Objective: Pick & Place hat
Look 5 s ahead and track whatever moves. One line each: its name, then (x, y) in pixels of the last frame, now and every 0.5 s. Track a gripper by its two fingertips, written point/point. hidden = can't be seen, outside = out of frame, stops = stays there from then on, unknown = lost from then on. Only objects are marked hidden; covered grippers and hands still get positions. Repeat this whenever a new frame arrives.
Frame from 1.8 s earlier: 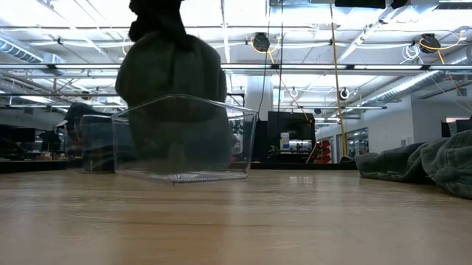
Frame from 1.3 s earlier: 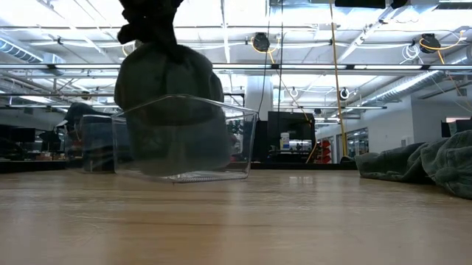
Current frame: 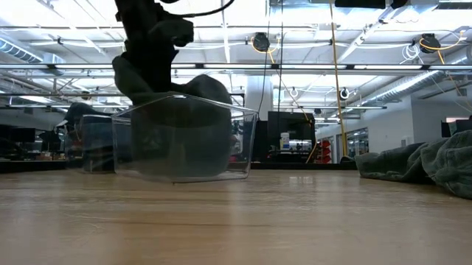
olive green baseball cap: (175, 123) (171, 122) (172, 124) (176, 132) (170, 137) (166, 139) (165, 136) (166, 137) (166, 137) (160, 140) (151, 146)
clear plastic bin: (184, 140) (184, 140) (184, 140) (184, 140) (184, 140) (183, 140) (182, 140) (181, 140) (181, 140) (178, 140) (172, 139)
robot's left gripper: (167, 99)/(169, 99) (161, 100)/(163, 100) (163, 89)/(167, 90) (168, 79)/(170, 74) (178, 127)/(182, 129) (163, 148)/(166, 148) (180, 113)/(180, 113) (178, 97)/(179, 97) (193, 97)/(193, 96) (210, 99)/(210, 99) (191, 143)/(191, 143)

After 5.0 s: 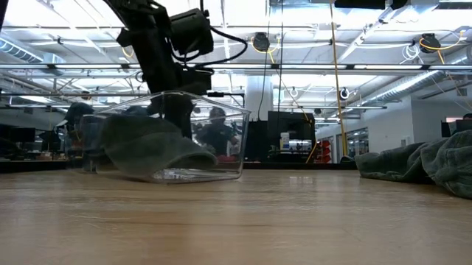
olive green baseball cap: (150, 146) (152, 143) (153, 142) (156, 146) (158, 151) stops
robot's left gripper: (191, 143)/(191, 143) (196, 107)/(197, 107) (180, 110)/(180, 109) (183, 139)/(184, 138) (183, 144)/(183, 144) (196, 120)/(197, 120) (213, 40)/(212, 39) outside (180, 18)/(178, 16) (165, 3)/(163, 1) (172, 12)/(170, 11)
robot's right gripper: outside/(335, 4) outside/(335, 4) outside/(335, 5) outside/(335, 5) outside/(335, 5) outside/(335, 5) outside/(335, 10) (299, 44)/(312, 55) (408, 102)/(425, 95) (445, 138)/(446, 138) (459, 155)/(455, 149)

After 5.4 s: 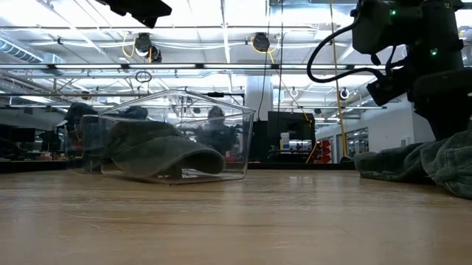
olive green baseball cap: (409, 163) (408, 163) (403, 161) (365, 141) (311, 109) (264, 72) (242, 59) (256, 58) (283, 54) (278, 53) (277, 50)
robot's left gripper: (171, 13)/(169, 11) (171, 14)/(169, 12) (171, 14)/(169, 12) (171, 14)/(169, 12) (171, 14)/(169, 12) (178, 14)/(176, 12) (186, 33)/(183, 33) (196, 17)/(196, 18) outside (249, 29)/(256, 3) (243, 36)/(251, 11)
robot's right gripper: (451, 154)/(448, 152) (448, 153)/(447, 153) (434, 153)/(434, 153) (383, 122)/(383, 122) (325, 76)/(325, 76) (285, 38)/(285, 38) (263, 37)/(263, 37) (275, 38)/(275, 38) (292, 29)/(292, 29) (285, 32)/(285, 32) (282, 28)/(282, 28)

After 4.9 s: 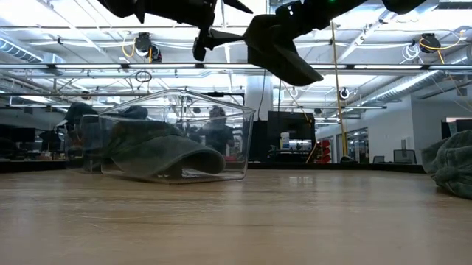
olive green baseball cap: (280, 51) (266, 47) (268, 49) (260, 47) (241, 56) (203, 46) (165, 37) (139, 29) (133, 24) (150, 52) (153, 57)
robot's left gripper: (244, 34)/(252, 9) (244, 36)/(252, 10) (250, 41)/(257, 17) (254, 17)/(254, 15) (247, 15)/(248, 13) outside outside outside outside (181, 2)/(181, 0) outside
robot's right gripper: (284, 29)/(284, 29) (274, 25)/(274, 25) (274, 26)/(274, 26) (274, 27)/(274, 27) (256, 21)/(264, 24) (273, 1)/(285, 14) (274, 4)/(285, 16) stops

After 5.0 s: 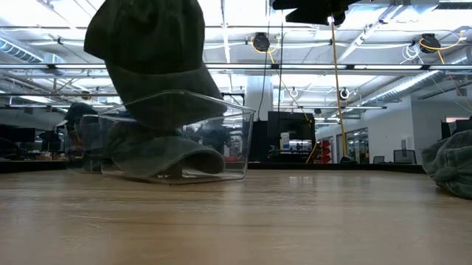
olive green baseball cap: (153, 57) (162, 77) (167, 85) (167, 104) (167, 107) (164, 114) (163, 117) (158, 130) stops
robot's left gripper: outside (186, 16)/(186, 14) (190, 27)/(191, 26) (181, 59)/(181, 58) (176, 62)/(178, 58) (168, 52)/(171, 49) (205, 60)/(205, 59) (186, 100)/(186, 100) (182, 88)/(182, 88) (203, 95)/(203, 95) (191, 128)/(191, 128)

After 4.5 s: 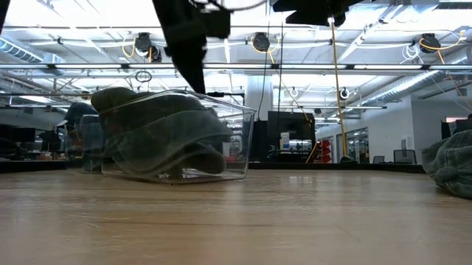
olive green baseball cap: (158, 130) (159, 131) (160, 132) (160, 134) (160, 136) (159, 135) (160, 136) (155, 136) (150, 135) stops
robot's left gripper: (203, 95)/(203, 95) (191, 128)/(191, 128) (190, 76)/(190, 76) (181, 105)/(181, 105) (173, 127)/(173, 127) (185, 82)/(185, 82) (191, 127)/(191, 127) (191, 135)/(191, 135) (199, 82)/(199, 81) outside outside
robot's right gripper: (274, 9)/(286, 21) (274, 9)/(286, 21) (274, 9)/(286, 21) (274, 9)/(286, 21) (274, 9)/(286, 21) (274, 9)/(286, 21) (274, 10)/(286, 22) (274, 10)/(286, 22) (275, 9)/(286, 21) outside (419, 40)/(410, 64)

